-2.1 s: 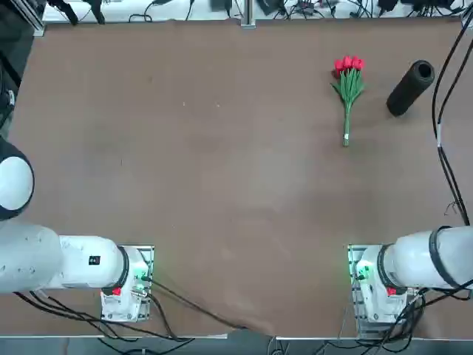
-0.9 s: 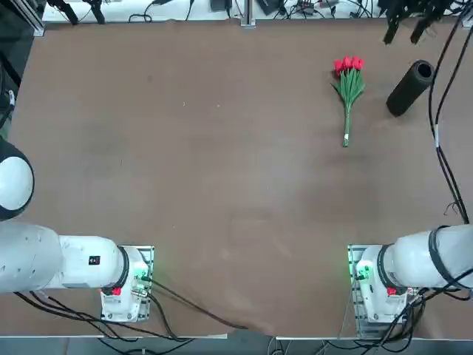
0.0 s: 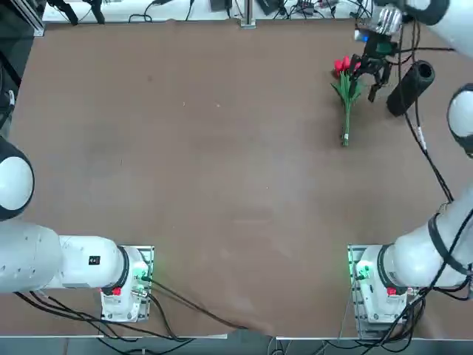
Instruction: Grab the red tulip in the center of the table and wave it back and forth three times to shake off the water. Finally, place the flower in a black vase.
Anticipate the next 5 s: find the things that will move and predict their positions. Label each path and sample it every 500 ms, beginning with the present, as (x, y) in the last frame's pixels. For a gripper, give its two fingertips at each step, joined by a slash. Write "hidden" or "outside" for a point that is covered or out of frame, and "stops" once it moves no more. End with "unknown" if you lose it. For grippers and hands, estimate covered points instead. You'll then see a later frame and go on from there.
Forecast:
right gripper: (351, 96)/(371, 101) (340, 101)/(358, 107) (344, 105)/(361, 111) (341, 108)/(358, 111) (340, 108)/(357, 111) (339, 107)/(356, 110) (339, 107)/(356, 111) (340, 109)/(357, 111) (343, 110)/(356, 112) (346, 110)/(354, 112) (349, 107)/(354, 108)

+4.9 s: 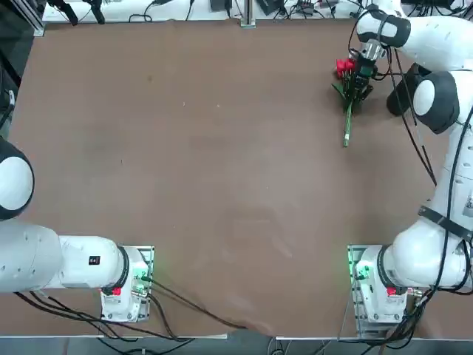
red tulip bouquet: (349, 94) (356, 81) (372, 33) (409, 9) hidden hidden hidden (355, 7) (429, 7) (456, 9) (399, 10)
right gripper: (347, 110)/(353, 112) (353, 97)/(358, 98) (366, 55)/(371, 56) outside outside outside outside outside outside outside outside

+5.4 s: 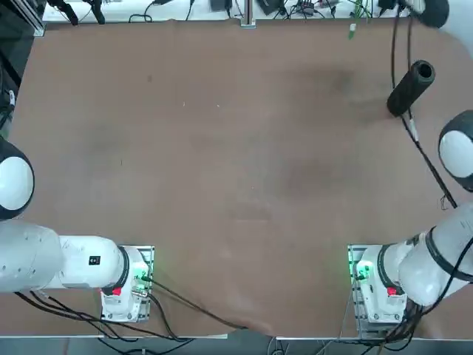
red tulip bouquet: (357, 10) (369, 9) (457, 7) (443, 7) (430, 6) (358, 10) (357, 13) (428, 10) (467, 13) (463, 15) (454, 18)

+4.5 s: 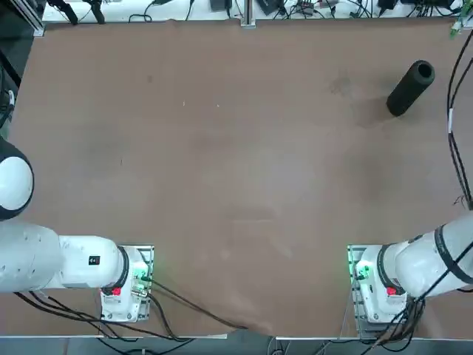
red tulip bouquet: (463, 15) (454, 18) (452, 21) (451, 23) (450, 26) (448, 31) (438, 42) (435, 55) stops
right gripper: outside outside (450, 16)/(456, 18) (444, 28)/(450, 30) (437, 39)/(444, 42) (430, 50)/(437, 52) (422, 49)/(439, 58) (423, 48)/(448, 61) (411, 49)/(439, 57) (398, 42)/(424, 42) (390, 34)/(416, 31)

